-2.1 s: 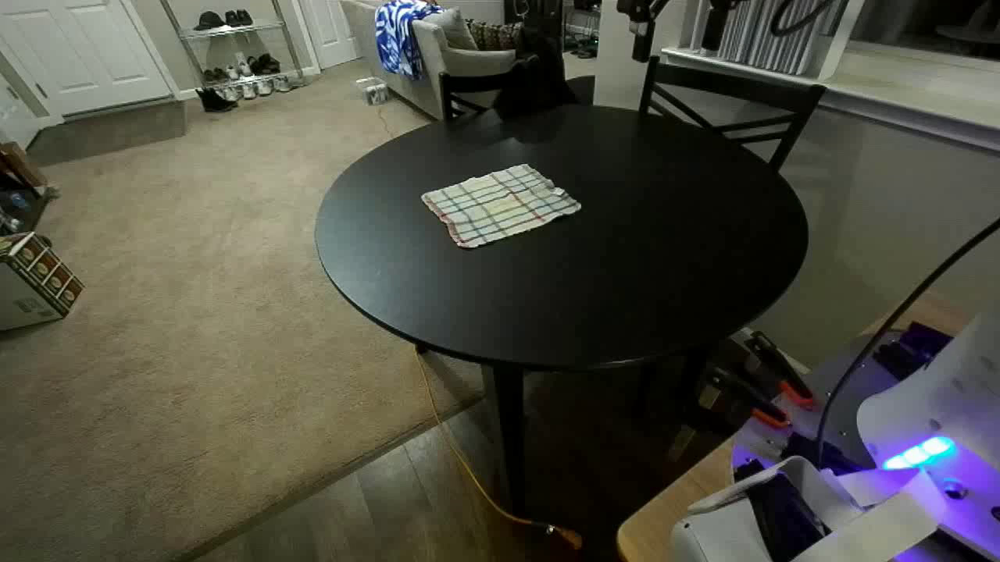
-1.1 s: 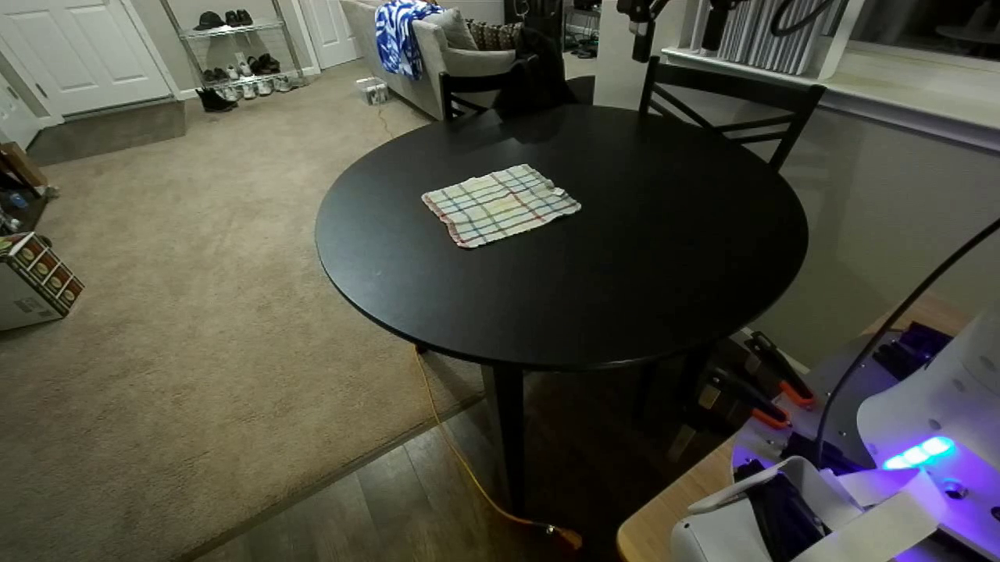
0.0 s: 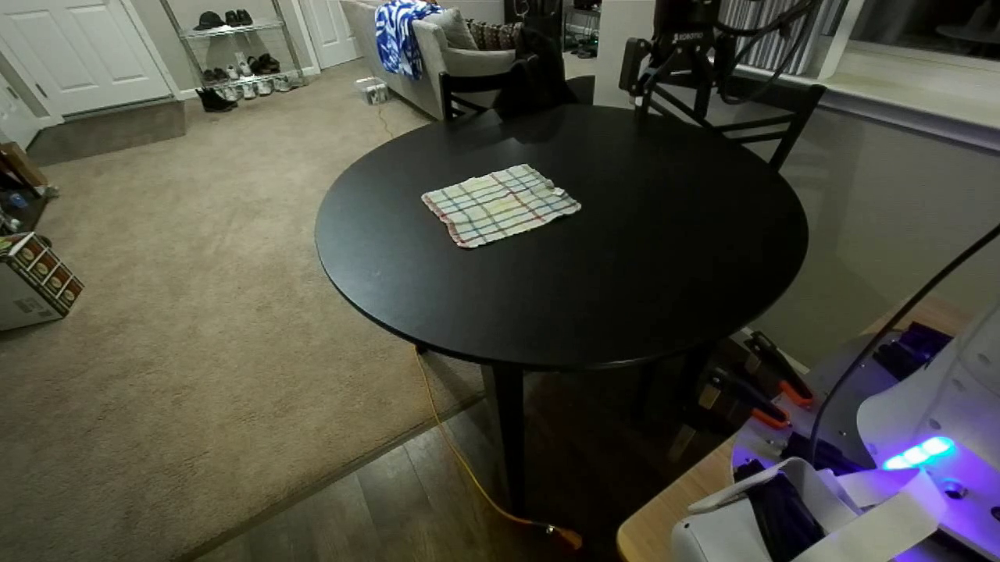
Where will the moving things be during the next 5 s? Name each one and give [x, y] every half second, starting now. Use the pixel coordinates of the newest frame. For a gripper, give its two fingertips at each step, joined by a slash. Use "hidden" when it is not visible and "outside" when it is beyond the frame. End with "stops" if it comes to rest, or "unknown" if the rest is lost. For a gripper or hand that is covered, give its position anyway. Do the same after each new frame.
gripper: [698, 116]/[642, 124] [685, 144]/[637, 155] [677, 175]/[639, 187] [666, 165]/[630, 178] [652, 135]/[616, 146] [643, 147]/[611, 152] [632, 159]/[601, 165] [615, 164]/[585, 173] [608, 165]/[577, 175] [609, 163]/[577, 174] [612, 172]/[581, 182]

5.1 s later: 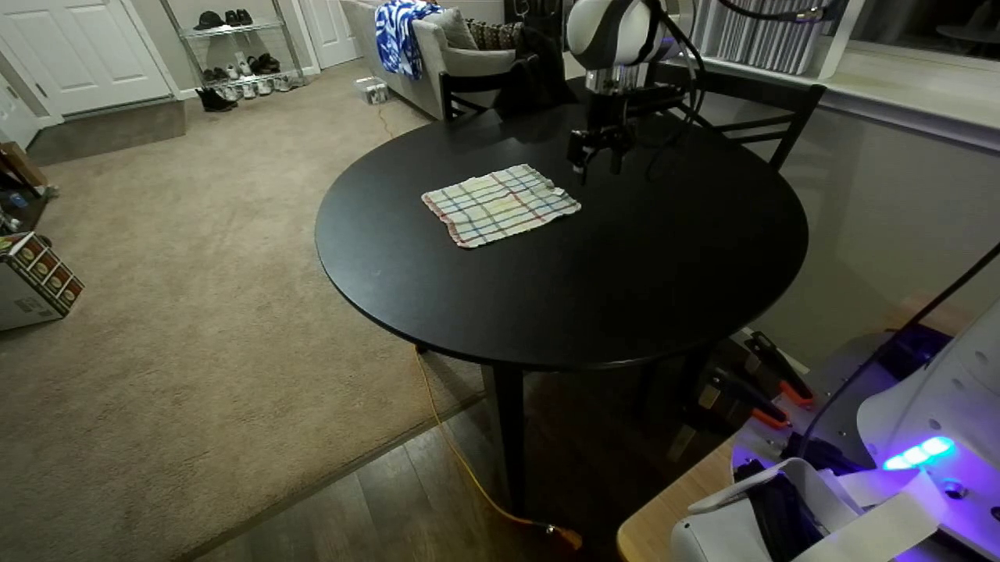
gripper: [614, 173]/[582, 183] [614, 171]/[582, 180] [614, 172]/[582, 180] [612, 172]/[581, 180] [594, 173]/[566, 181] [580, 183]/[556, 187] [570, 178]/[551, 176] [577, 193]/[559, 188] [571, 191]/[554, 184] [566, 185]/[549, 177] [559, 188]/[543, 179]

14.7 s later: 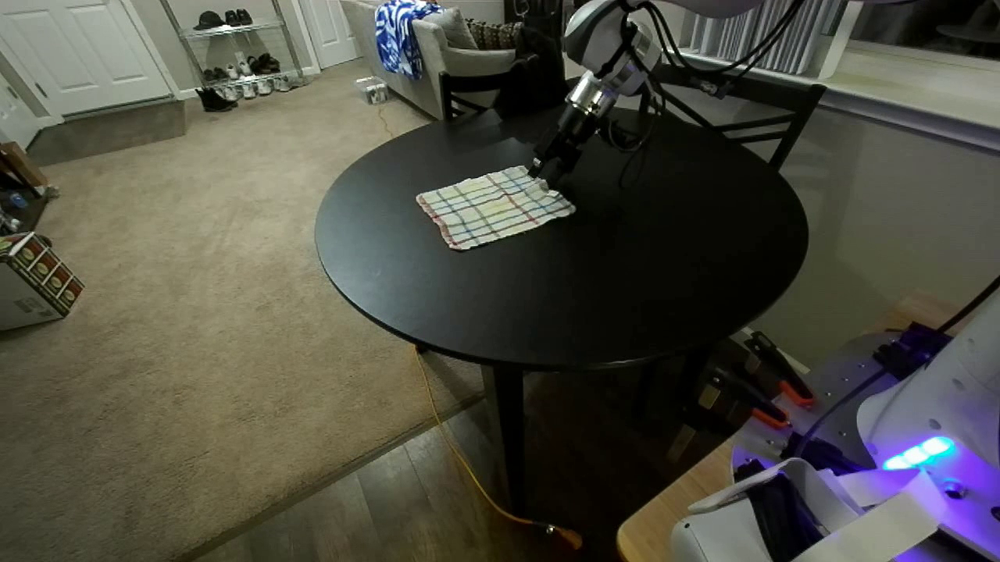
gripper: [549, 186]/[532, 177] [550, 189]/[532, 180] [549, 192]/[532, 183] [543, 194]/[526, 185] [541, 192]/[522, 186] [542, 194]/[522, 189] [541, 196]/[521, 192] [534, 196]/[523, 194] stops

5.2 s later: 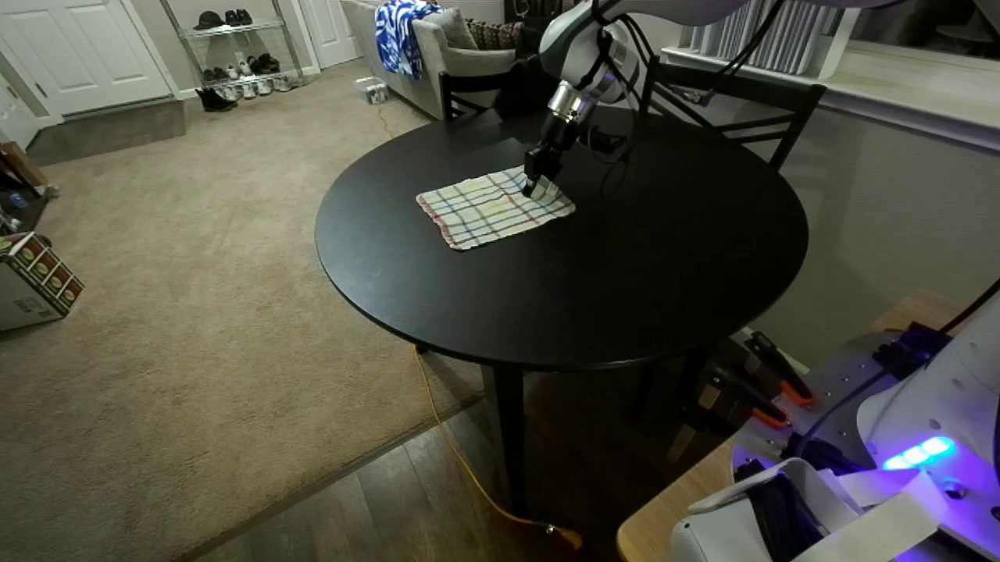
plaid dish cloth: [494, 208] [494, 208] [494, 208] [492, 207] [488, 206] [483, 203] [481, 203] [477, 205] [472, 208] stops
gripper: [528, 196]/[526, 196] [528, 196]/[526, 196] [528, 196]/[526, 196] [528, 196]/[526, 196] [522, 195]/[520, 195] [509, 180]/[507, 180] [506, 179]/[505, 180] [504, 188]/[503, 189] [492, 190]/[490, 191] [484, 188]/[483, 189] [483, 189]/[483, 191]

